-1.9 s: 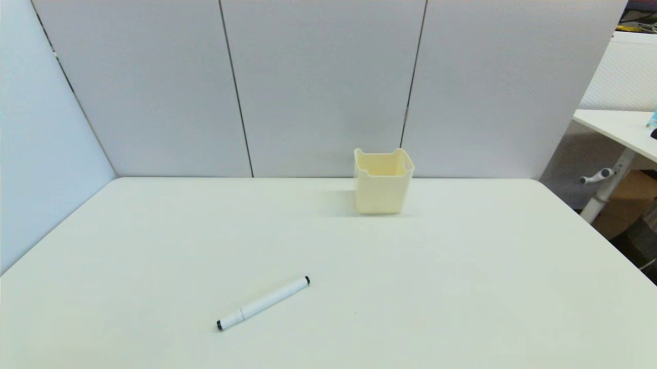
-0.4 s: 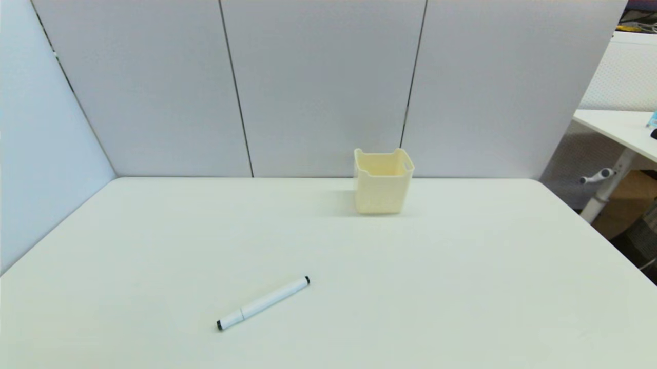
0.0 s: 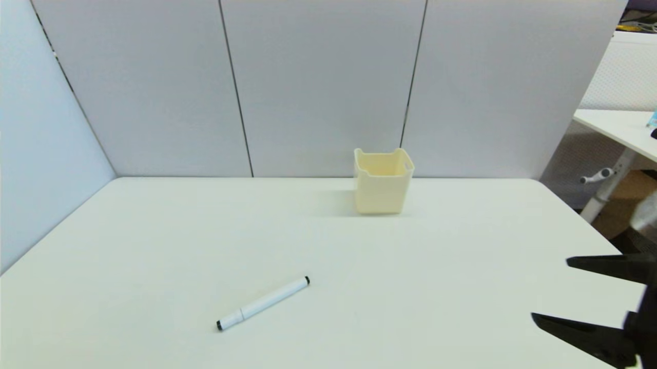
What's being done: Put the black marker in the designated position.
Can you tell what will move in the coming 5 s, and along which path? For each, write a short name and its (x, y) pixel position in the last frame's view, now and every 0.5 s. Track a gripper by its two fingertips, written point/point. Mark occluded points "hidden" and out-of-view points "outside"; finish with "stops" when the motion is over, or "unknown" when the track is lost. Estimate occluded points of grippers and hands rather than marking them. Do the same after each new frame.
robot's right gripper: (532, 313)/(565, 261) (412, 244)/(442, 210) (344, 268)/(367, 224) (313, 300)/(321, 240) (299, 310)/(299, 248) (281, 316)/(282, 257) (275, 317)/(276, 261) stops

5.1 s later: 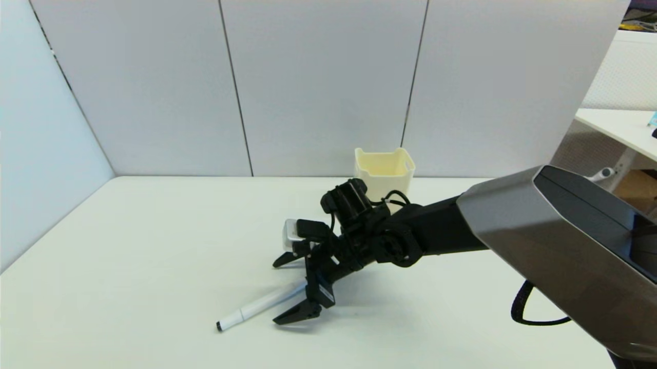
white marker with black ends: (263, 303) (263, 303) (263, 292) (276, 268) (335, 207) (416, 159) (458, 153) (474, 163) (466, 181) (455, 195) (448, 201)
robot's right gripper: (274, 318)/(274, 265) (274, 306)/(274, 274) (275, 291)/(275, 286) (288, 268)/(288, 263) (351, 209)/(351, 205) (432, 164)/(434, 162) (472, 155)/(475, 155) (481, 166)/(485, 166) (468, 183)/(472, 185) (458, 197)/(462, 198) (448, 205)/(452, 205)

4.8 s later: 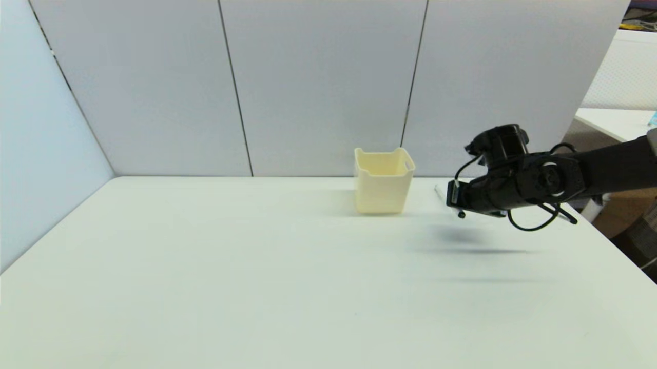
robot's right gripper: (452, 203)/(456, 204) (446, 205)/(450, 205) (442, 206)/(445, 206) (431, 206)/(455, 208) (463, 180)/(502, 185) (573, 216)/(633, 215) (655, 336)/outside outside outside outside outside

